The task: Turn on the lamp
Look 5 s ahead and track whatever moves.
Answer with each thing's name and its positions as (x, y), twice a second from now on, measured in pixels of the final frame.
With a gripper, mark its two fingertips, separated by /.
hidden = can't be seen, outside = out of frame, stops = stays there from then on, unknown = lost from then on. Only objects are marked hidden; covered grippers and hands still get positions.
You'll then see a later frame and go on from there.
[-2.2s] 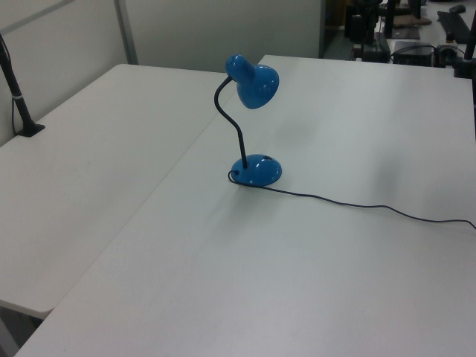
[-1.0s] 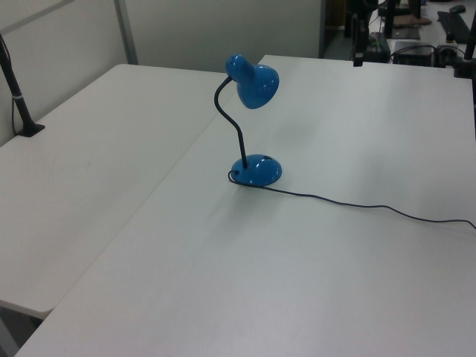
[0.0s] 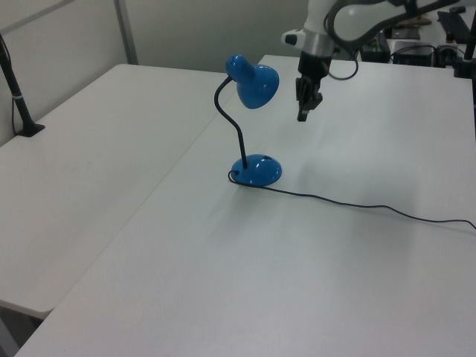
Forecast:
gripper: (302, 120)/(302, 120) (279, 143)/(279, 144) (274, 151)/(274, 151) (278, 145)/(278, 145) (274, 149)/(274, 149) (273, 154)/(273, 154) (271, 154)/(271, 154) (264, 155)/(264, 155) stops

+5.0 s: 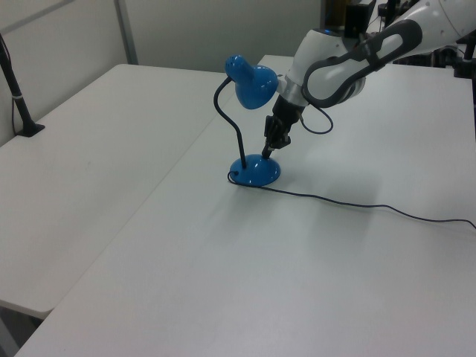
gripper: (265, 155)/(265, 155) (265, 157)/(265, 157) (264, 157)/(265, 157) (260, 159)/(261, 159) (260, 159)/(260, 160) (259, 159)/(260, 160) (255, 160)/(255, 160) (252, 160)/(252, 161) (250, 158)/(250, 159) (276, 132)/(276, 132) (339, 73)/(334, 78)

